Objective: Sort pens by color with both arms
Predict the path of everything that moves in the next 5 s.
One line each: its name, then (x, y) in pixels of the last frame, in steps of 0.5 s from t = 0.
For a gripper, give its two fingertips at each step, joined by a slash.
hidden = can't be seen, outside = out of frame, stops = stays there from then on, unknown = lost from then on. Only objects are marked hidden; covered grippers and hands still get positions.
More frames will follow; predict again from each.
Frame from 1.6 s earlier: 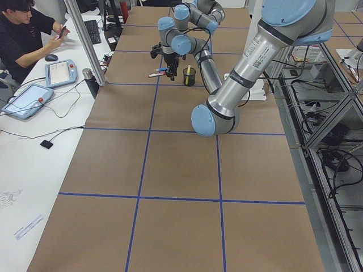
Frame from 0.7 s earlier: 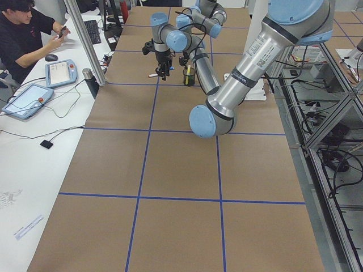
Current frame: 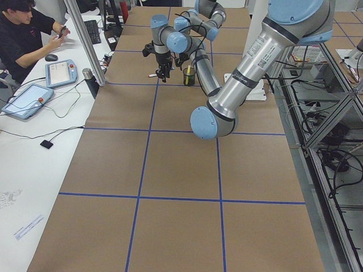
robot's right gripper: (181, 71)/(192, 66) (184, 73)/(194, 69) (185, 73)/(194, 70) (187, 74)/(194, 72) (188, 75)/(195, 73) (188, 75)/(196, 73) (189, 75)/(197, 73) (190, 75)/(198, 73) (192, 75)/(198, 74) stops

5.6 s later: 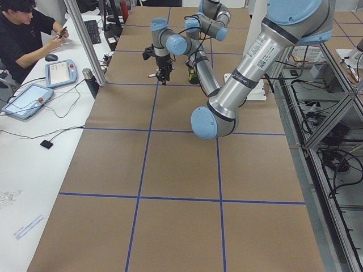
green highlighter pen: (191, 74) (191, 68) hidden hidden hidden hidden hidden (147, 61) (150, 66) (153, 72) (156, 76)
robot's left gripper: (164, 85)/(168, 81) (165, 86)/(168, 82) (163, 89)/(167, 85) (162, 91)/(166, 87) (162, 91)/(166, 87) (164, 92)/(168, 88) (167, 96)/(170, 91) (168, 99)/(171, 94) stops
robot's right gripper: (195, 74)/(197, 73) (193, 69)/(196, 68) (193, 63)/(195, 63) (193, 58)/(196, 57) (183, 51)/(185, 50) (172, 49)/(174, 48) (162, 58)/(162, 57) (157, 59)/(157, 58) (155, 65)/(155, 63) (158, 69)/(157, 67) (161, 71)/(160, 69)

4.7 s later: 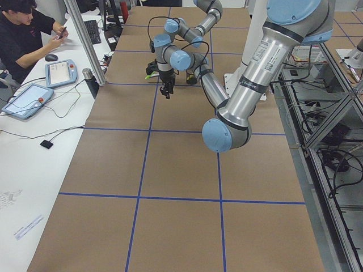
robot's left gripper: (168, 99)/(172, 94) (168, 98)/(172, 93) (172, 89)/(175, 84) (185, 79)/(187, 74) (191, 73)/(194, 68) (191, 70)/(194, 65) (190, 71)/(193, 67) (192, 73)/(195, 68) stops
robot's right gripper: (159, 70)/(159, 69) (161, 70)/(159, 65) (162, 60)/(160, 53) (177, 44)/(175, 37) (181, 40)/(179, 34) (179, 40)/(179, 34) (178, 40)/(178, 34) (176, 39)/(177, 32) stops

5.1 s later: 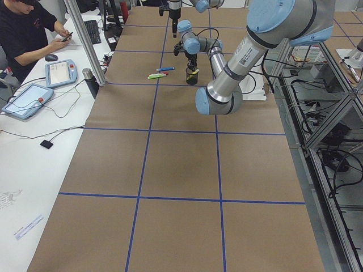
yellow highlighter pen: (193, 75) (193, 75) (193, 75) (193, 75) (193, 75) (193, 75) (193, 75) (192, 74) (193, 69) (189, 67) (179, 67)
robot's left gripper: (194, 72)/(196, 67) (195, 72)/(196, 68) (195, 73)/(197, 69) (196, 73)/(197, 70) (196, 73)/(197, 71) (196, 73)/(197, 71) (196, 74)/(197, 72) (196, 72)/(197, 70) (198, 67)/(199, 66) (195, 61)/(196, 59) (188, 59)/(188, 58)

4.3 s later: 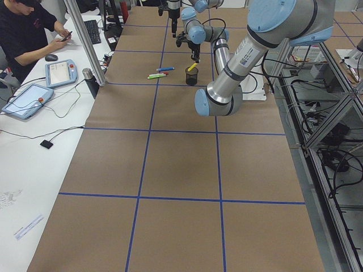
yellow highlighter pen: (193, 66) (183, 67) (174, 67) (165, 69) (161, 75) (157, 81) (157, 81) hidden hidden hidden (157, 80)
robot's left gripper: (197, 63)/(198, 62) (191, 59)/(192, 57) (181, 62)/(182, 60) (170, 65)/(170, 64) (160, 72)/(160, 70) (158, 74)/(158, 72) (155, 75)/(155, 67) (137, 77)/(140, 67) (117, 97)/(125, 86) (104, 130)/(115, 115) (100, 163)/(113, 145)
robot's right gripper: (175, 38)/(175, 32) (175, 38)/(176, 32) (175, 38)/(176, 32) (175, 38)/(176, 32) (175, 38)/(176, 32) (175, 37)/(176, 31) (173, 35)/(174, 29) (163, 27)/(162, 22) (155, 20)/(154, 15) (150, 14)/(150, 9) (153, 5)/(152, 0)

